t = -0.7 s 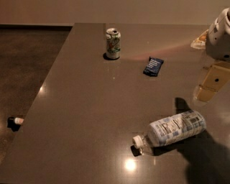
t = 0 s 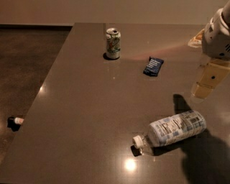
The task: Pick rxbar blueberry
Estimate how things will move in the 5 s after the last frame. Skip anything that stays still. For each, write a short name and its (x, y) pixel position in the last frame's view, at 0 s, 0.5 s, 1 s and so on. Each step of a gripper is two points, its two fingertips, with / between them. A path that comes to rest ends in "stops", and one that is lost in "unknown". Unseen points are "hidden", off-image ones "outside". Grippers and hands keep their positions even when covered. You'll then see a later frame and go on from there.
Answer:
robot gripper: (188, 44)/(195, 100) (181, 44)/(193, 94) (175, 43)/(190, 87) (164, 44)/(185, 83) (151, 48)/(180, 82) (142, 51)/(175, 80) (138, 54)/(173, 80) (138, 58)/(171, 80) (142, 61)/(169, 78) (149, 65)/(166, 75) (152, 67)/(165, 75)

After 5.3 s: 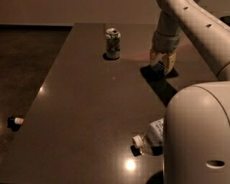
dark blue snack bar: (156, 70) (156, 69) (156, 69) (156, 69) (156, 69) (156, 69) (156, 69) (156, 69) (156, 69) (157, 68) (161, 67)
robot gripper: (152, 67)/(165, 75) (152, 67)/(165, 74) (152, 66)/(165, 74) (152, 66)/(165, 74) (152, 66)/(165, 74) (152, 66)/(164, 74) (152, 66)/(164, 74) (152, 66)/(164, 74) (152, 65)/(164, 73) (154, 65)/(166, 73) (160, 63)/(170, 72)

